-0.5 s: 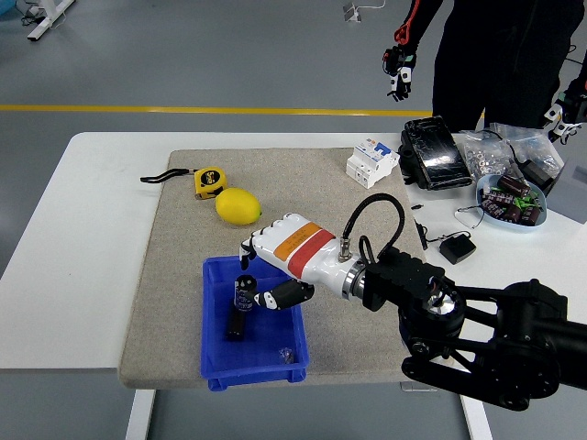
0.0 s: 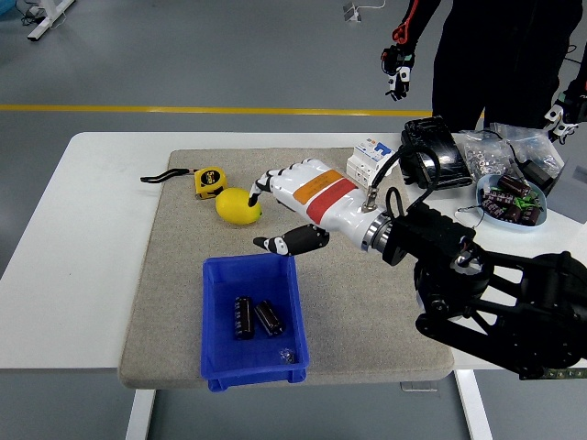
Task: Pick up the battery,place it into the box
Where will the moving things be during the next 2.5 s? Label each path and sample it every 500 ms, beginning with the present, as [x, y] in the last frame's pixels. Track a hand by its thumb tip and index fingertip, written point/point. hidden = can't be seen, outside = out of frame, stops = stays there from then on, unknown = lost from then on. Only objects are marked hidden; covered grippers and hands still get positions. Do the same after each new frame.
black cylindrical battery: [268, 318] [255, 325] [252, 327] hidden hidden hidden
black cylindrical battery: [243, 317] [229, 319] [232, 318] hidden hidden hidden
white five-fingered robot hand: [255, 241]/[250, 204] [338, 176]/[338, 137] [474, 114]/[447, 108] [487, 138]/[458, 135] [500, 152]/[468, 150] [506, 150]/[475, 148]
gloved human hand on the left: [407, 88]/[403, 97] [389, 77]/[380, 85] [333, 75]/[316, 99] [297, 237]/[287, 254] [273, 330]/[264, 343] [269, 324]/[256, 336]
gloved human hand on the right: [545, 126]/[550, 140] [552, 137]/[557, 150] [526, 118]/[531, 126] [483, 91]/[482, 96] [457, 76]/[452, 80] [456, 77]/[451, 81]

